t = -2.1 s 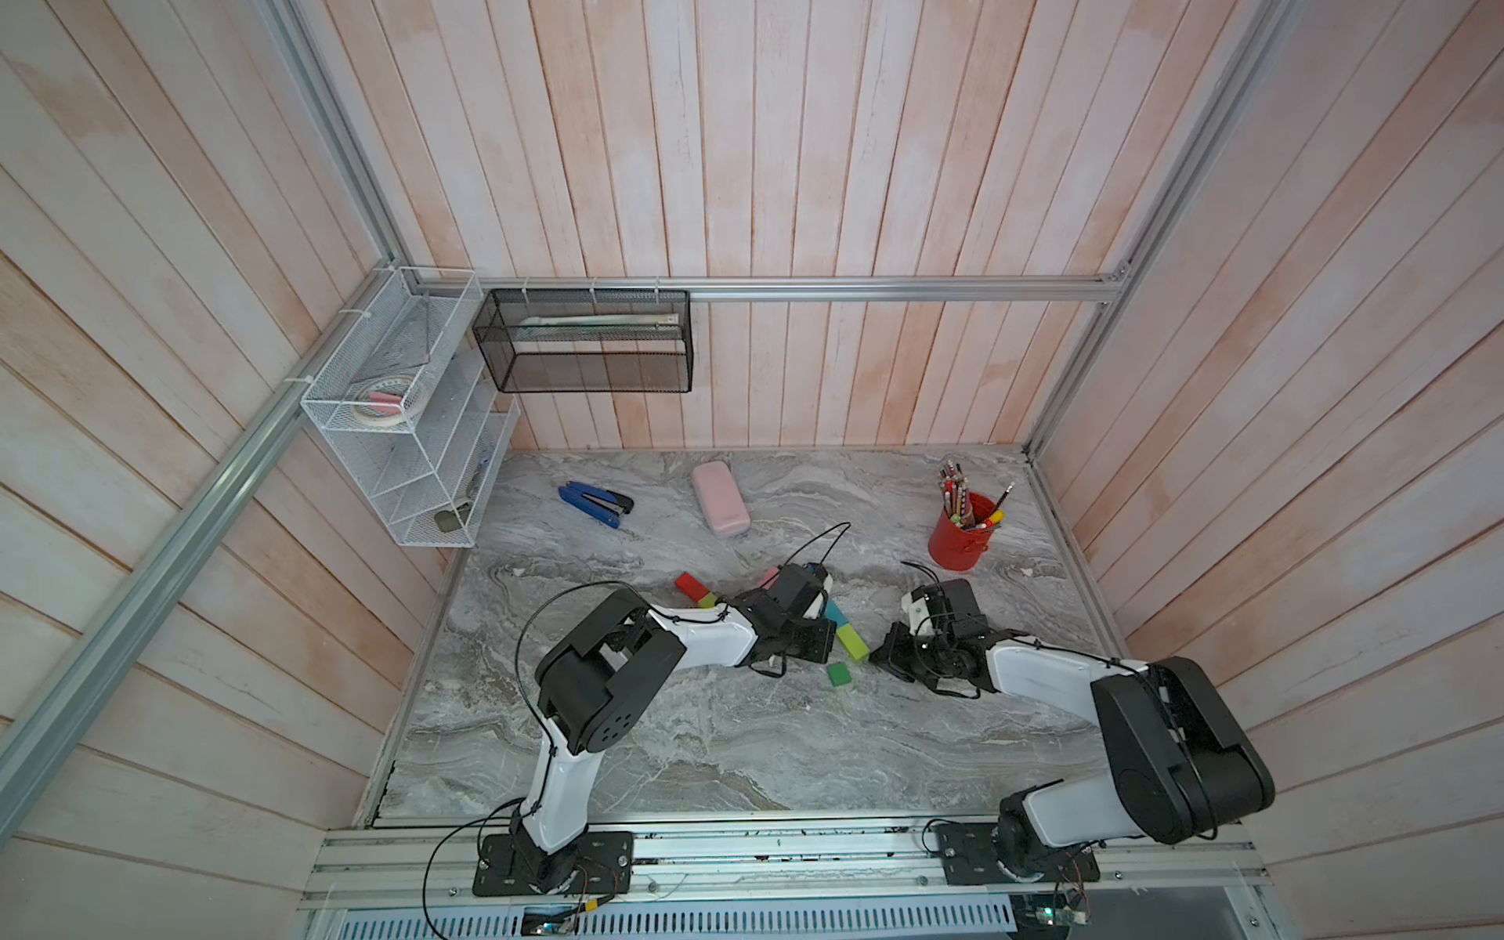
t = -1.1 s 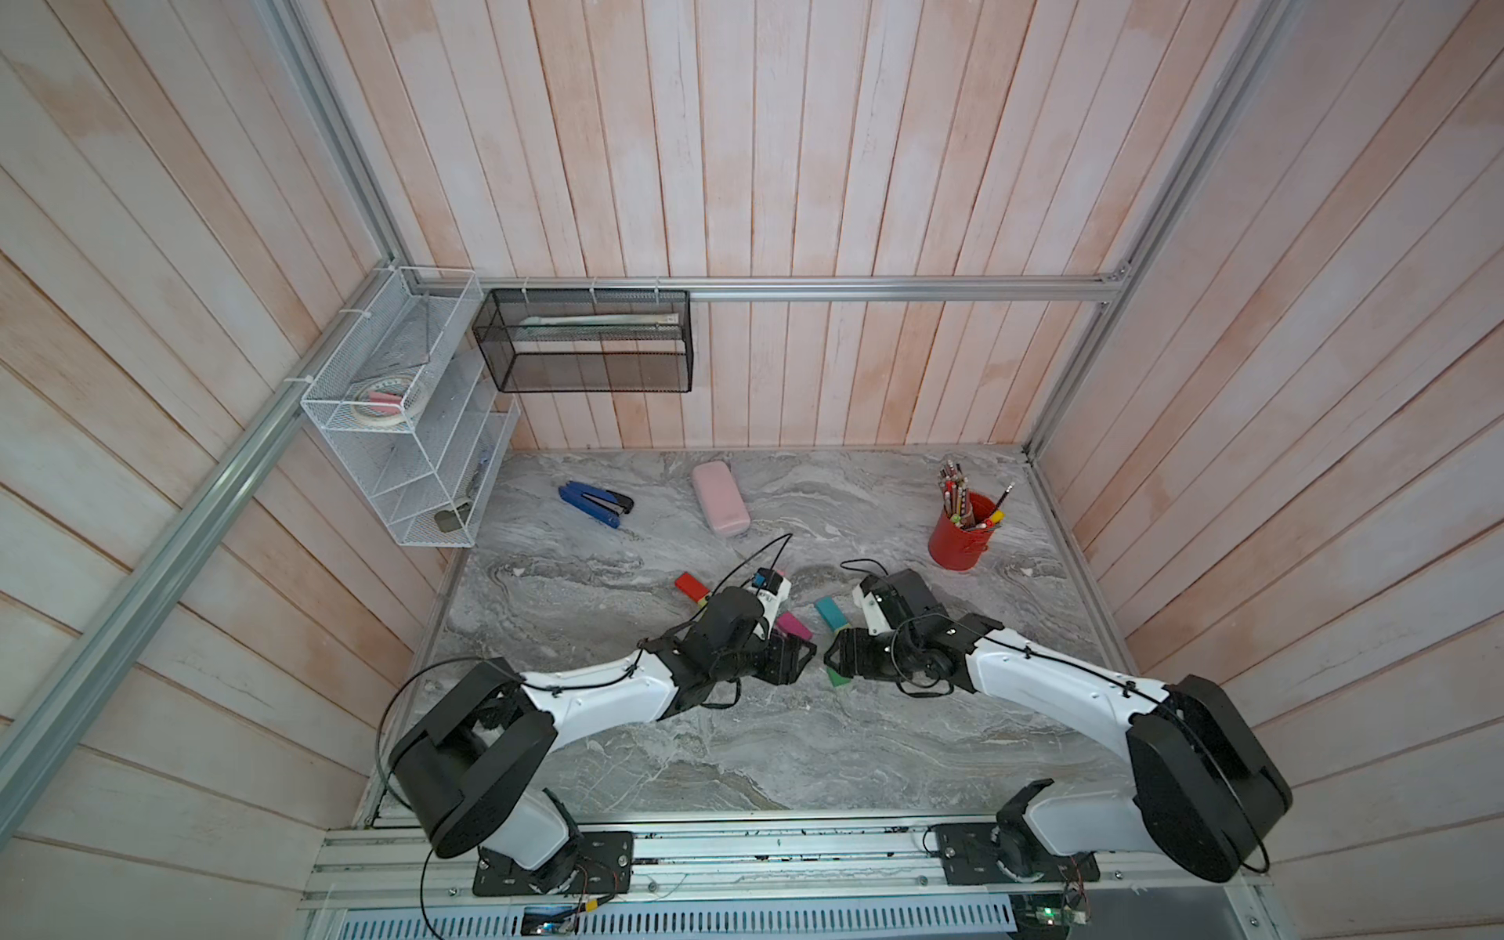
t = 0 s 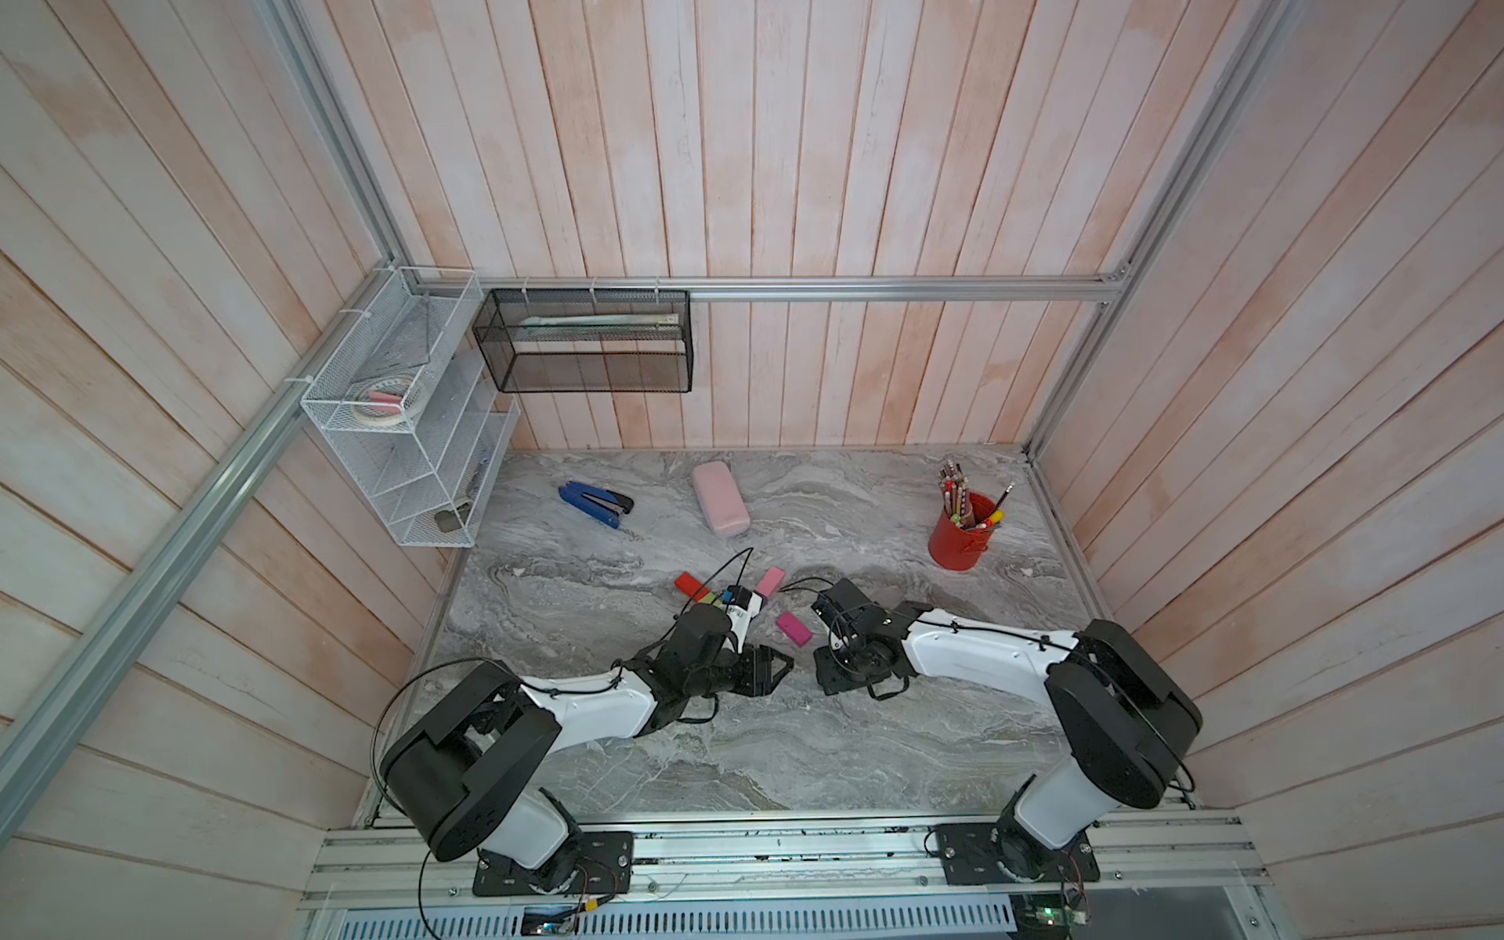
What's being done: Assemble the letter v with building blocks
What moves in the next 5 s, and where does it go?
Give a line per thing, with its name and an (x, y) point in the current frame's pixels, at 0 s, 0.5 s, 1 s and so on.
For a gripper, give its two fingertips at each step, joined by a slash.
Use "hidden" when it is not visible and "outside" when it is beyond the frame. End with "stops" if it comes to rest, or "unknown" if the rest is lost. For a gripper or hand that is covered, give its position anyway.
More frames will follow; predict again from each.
robot's left gripper: (768, 660)/(792, 664) (784, 655)/(804, 659) (809, 649)/(829, 655) (811, 650)/(831, 656) (812, 655)/(831, 661) (816, 658)/(829, 663) (833, 672)/(833, 672) stops
robot's right gripper: (820, 679)/(844, 673) (838, 680)/(852, 676) (877, 661)/(892, 659) (872, 684)/(886, 681) (869, 680)/(883, 678) (873, 651)/(904, 654) (896, 701)/(898, 703) (892, 705)/(892, 705) (884, 685)/(884, 685) stops

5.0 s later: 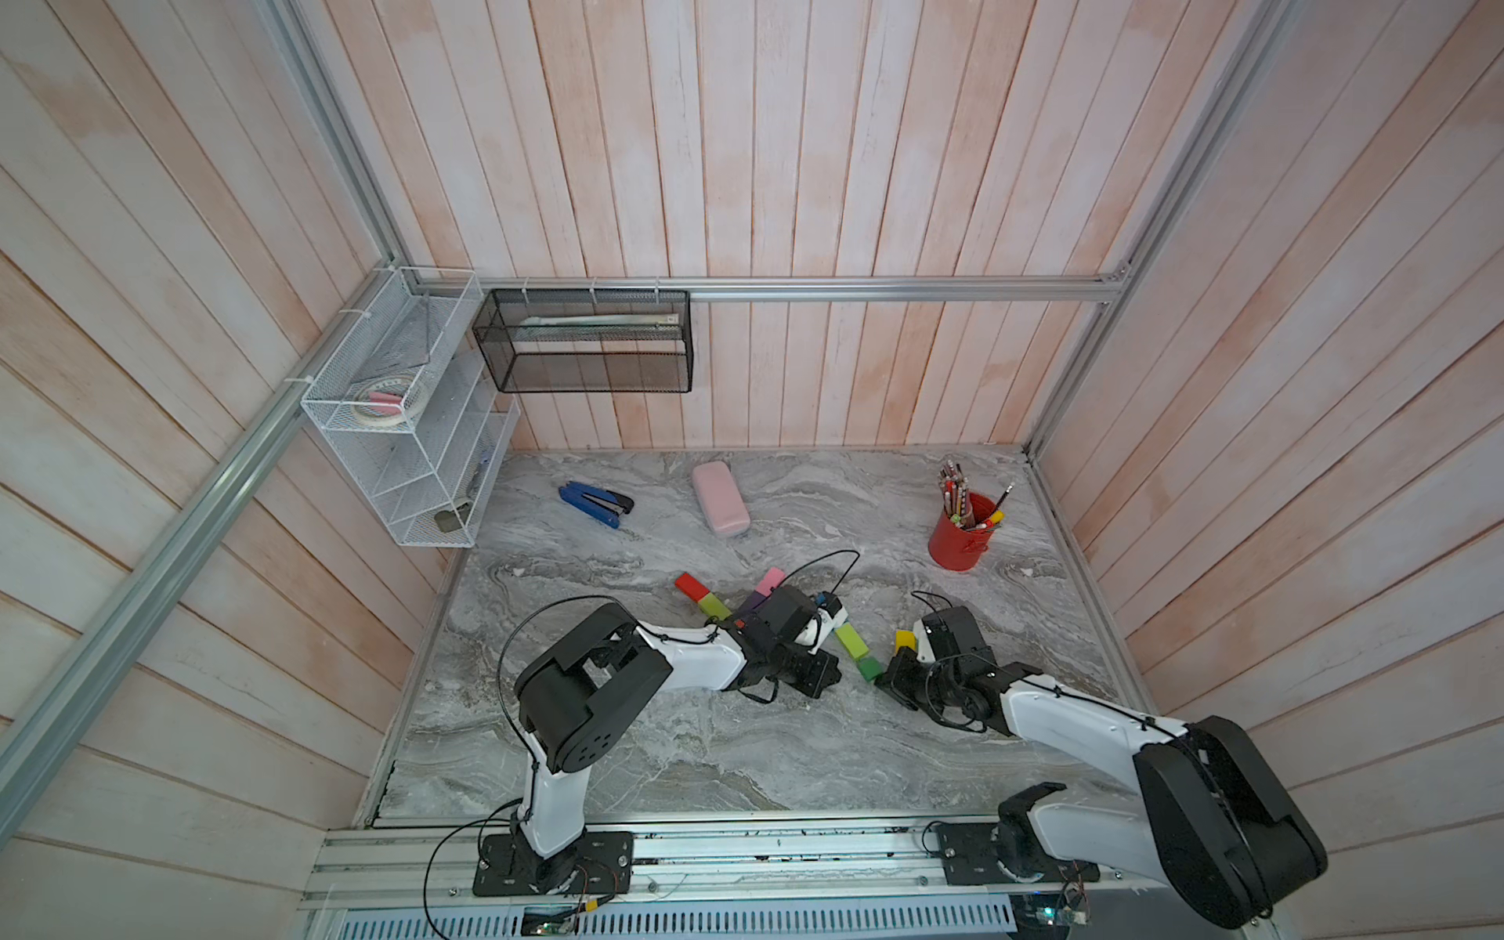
robot's left gripper: (839, 679)/(839, 679) (841, 676)/(841, 676) (847, 677)/(847, 677) (853, 674)/(853, 674) (855, 671)/(855, 671) (856, 670)/(857, 670) (839, 675)/(839, 675) (832, 672)/(832, 672) (813, 653)/(821, 656) (728, 608)/(762, 608) (700, 620)/(732, 613)
robot's right gripper: (878, 682)/(878, 682) (875, 679)/(875, 679) (875, 679)/(875, 679) (877, 678)/(877, 678) (877, 677)/(877, 677) (878, 677)/(878, 677) (881, 675)/(881, 675) (880, 673)/(880, 673) (886, 670)/(894, 675) (814, 607)/(850, 605) (783, 616)/(813, 603)

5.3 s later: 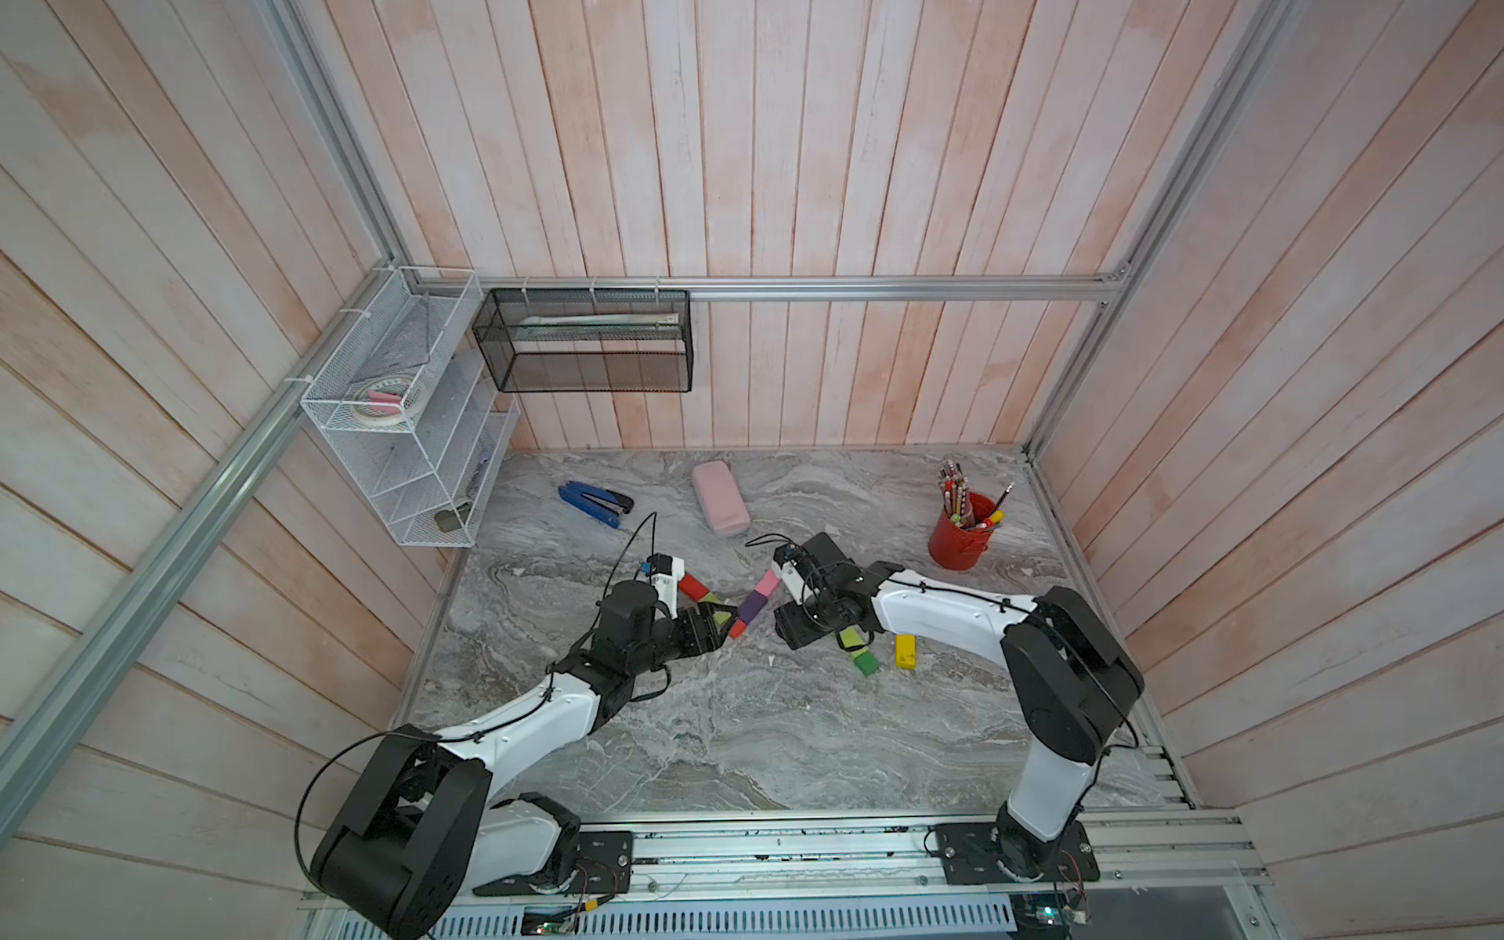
robot's left gripper: (708, 619)/(737, 613) (714, 623)/(741, 617) (724, 621)/(748, 616) (733, 620)/(754, 617) (823, 624)/(828, 626) (840, 644)/(840, 644) (838, 645)/(838, 645) (833, 658)/(833, 658) (829, 668)/(830, 668) (846, 675)/(846, 675) (846, 679)/(846, 679)
robot's right gripper: (778, 631)/(805, 617) (779, 640)/(803, 627) (787, 642)/(800, 635) (791, 634)/(805, 627) (874, 600)/(890, 602) (875, 626)/(890, 631) (885, 640)/(899, 646) (873, 633)/(896, 644) (895, 599)/(913, 608) (881, 604)/(885, 606) (883, 613)/(886, 615)

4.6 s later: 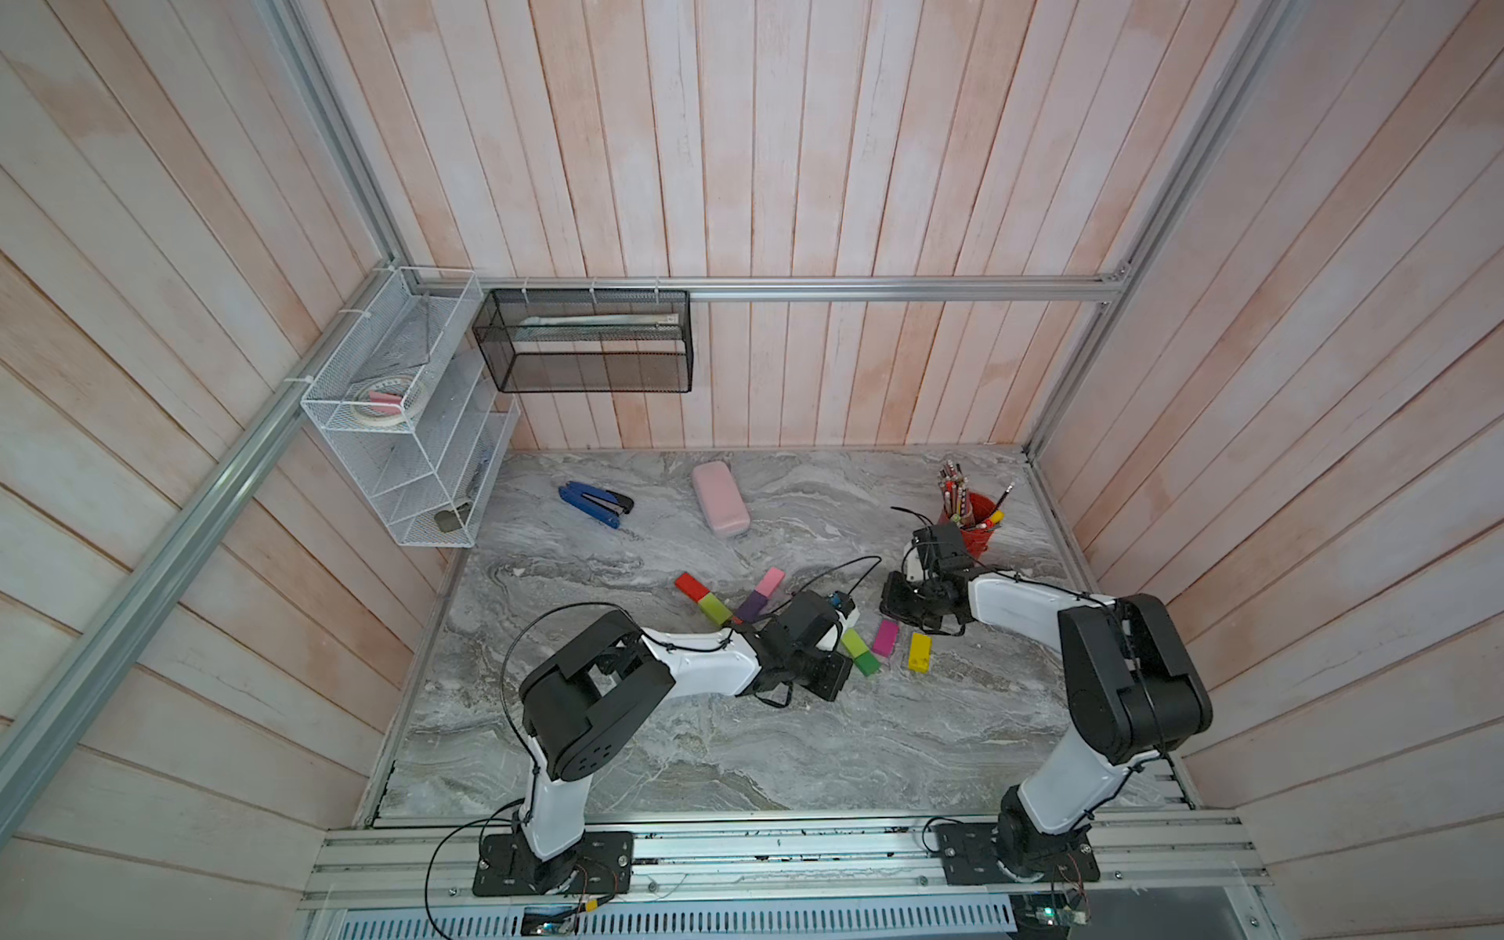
robot's left gripper: (847, 676)/(847, 676) (846, 679)/(846, 679) (859, 688)/(859, 688) (861, 689)/(861, 689) (861, 684)/(861, 684) (857, 677)/(857, 677) (854, 670)/(855, 670) (852, 669)/(852, 669) (840, 673)/(841, 673) (846, 674)/(846, 675) (791, 653)/(791, 653)
robot's right gripper: (881, 606)/(885, 608) (883, 614)/(886, 615) (889, 618)/(897, 621) (893, 624)/(900, 627) (896, 630)/(902, 633) (910, 631)/(917, 635) (913, 658)/(921, 662) (902, 661)/(908, 664) (891, 663)/(898, 667) (894, 653)/(900, 657) (890, 679)/(896, 682)

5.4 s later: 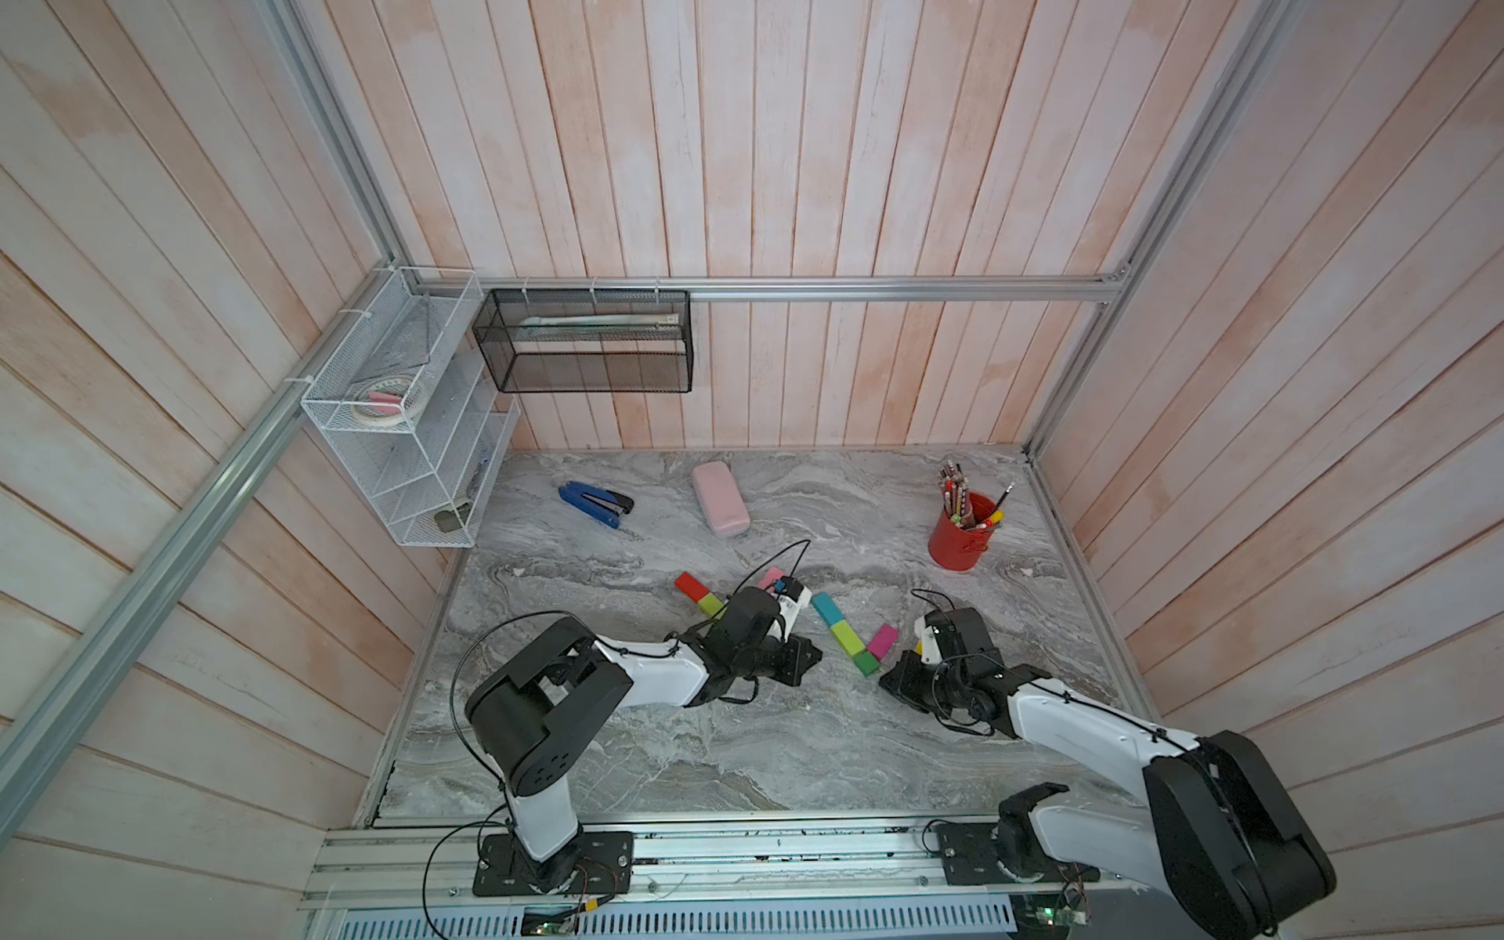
robot's left gripper: (822, 656)/(822, 656) (832, 666)/(833, 666) (834, 668)/(834, 668) (842, 669)/(842, 669) (842, 668)/(842, 668) (847, 674)/(847, 674) stops
robot's right gripper: (881, 681)/(886, 684) (874, 675)/(878, 678) (873, 673)/(877, 675) (872, 671)/(876, 674) (881, 669)/(886, 672) (919, 612)/(924, 615) (905, 618)/(909, 620) (898, 623)/(902, 625) (898, 627)/(902, 629) (900, 631)/(905, 634) (909, 638)/(914, 641)

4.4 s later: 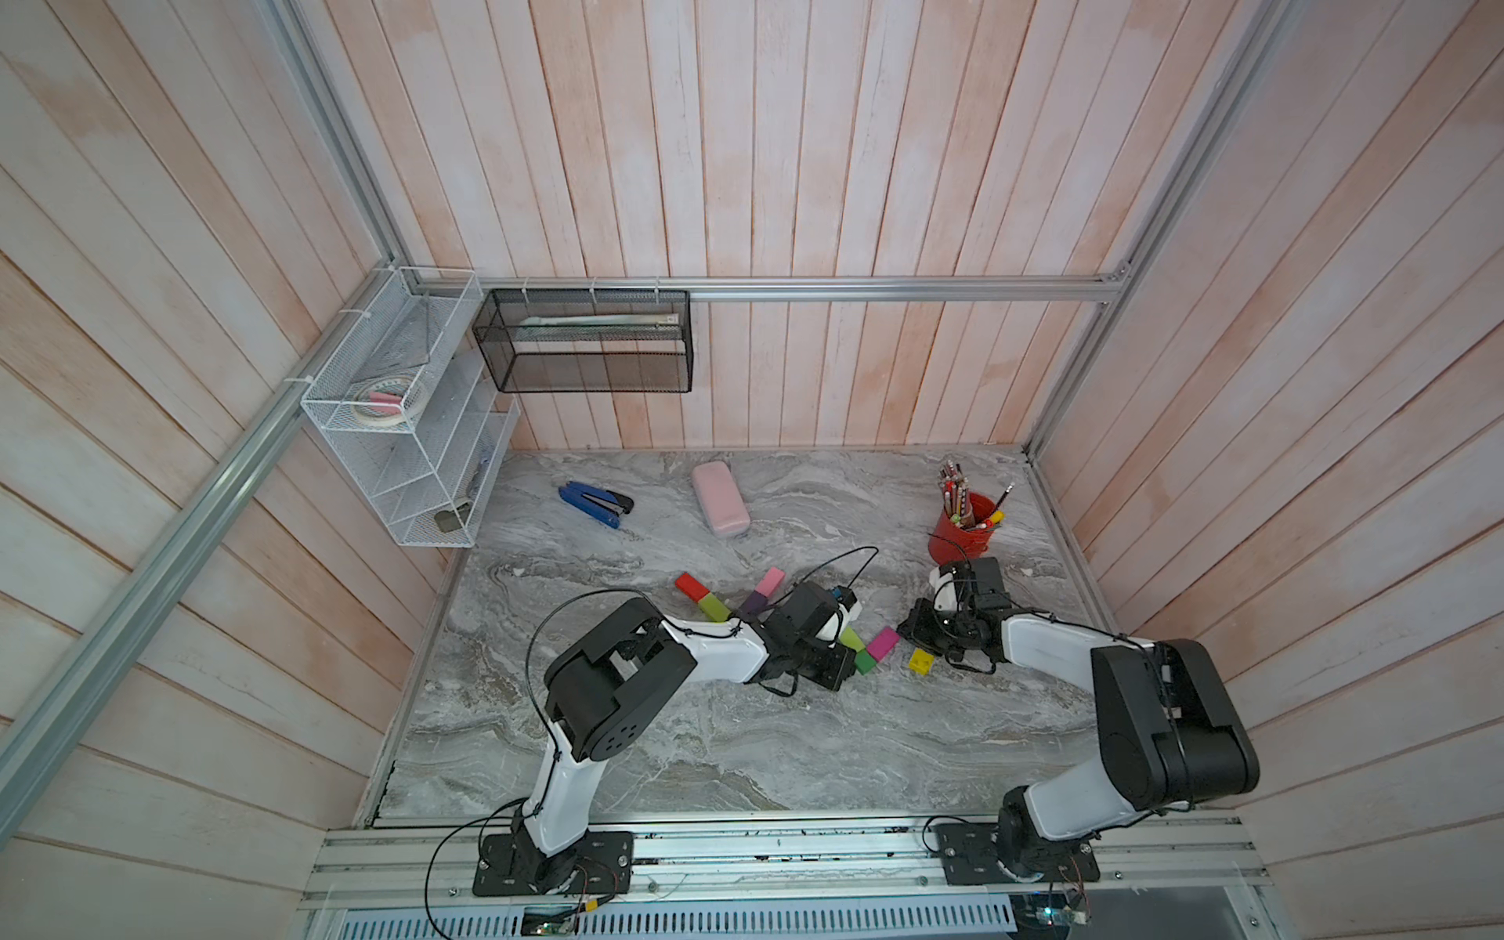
yellow block: (924, 658) (927, 660) hidden hidden hidden hidden (931, 665) (931, 665) (931, 663) (935, 652) (940, 623)
robot's right gripper: (899, 630)/(904, 632) (907, 636)/(912, 639) (904, 656)/(909, 659) (880, 677)/(885, 680) (878, 676)/(882, 679) (888, 668)/(893, 671) (923, 657)/(929, 660) (926, 654)/(950, 668) (918, 646)/(948, 662) (929, 649)/(941, 655) (930, 601)/(942, 609)

